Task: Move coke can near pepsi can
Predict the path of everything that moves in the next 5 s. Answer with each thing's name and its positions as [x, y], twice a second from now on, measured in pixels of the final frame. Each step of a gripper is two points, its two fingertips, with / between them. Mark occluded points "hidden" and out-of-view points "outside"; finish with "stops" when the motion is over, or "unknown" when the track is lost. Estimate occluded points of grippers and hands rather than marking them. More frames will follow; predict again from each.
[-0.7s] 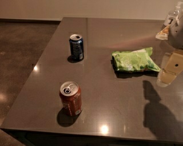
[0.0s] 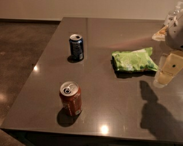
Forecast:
red coke can: [71, 99] [71, 99] [71, 99] [71, 99] [71, 99] [71, 99] [72, 95] [74, 89] [78, 79] [82, 67] [82, 61]
robot gripper: [156, 86]/[152, 38] [139, 94]/[134, 45] [122, 103]/[116, 52] [103, 118]/[96, 62] [86, 128]/[79, 70] [75, 123]/[70, 73] [70, 113]/[68, 74] [68, 99]/[69, 73] [71, 84]/[75, 64] [75, 71]/[81, 53] [74, 64]/[81, 48]

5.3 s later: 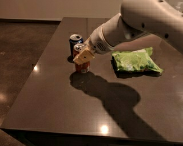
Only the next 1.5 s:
red coke can: [81, 58] [83, 57] [84, 56] [85, 55]
robot gripper: [73, 60]/[80, 46] [75, 59]/[82, 46] [76, 57]/[83, 45] [76, 58]/[83, 43]

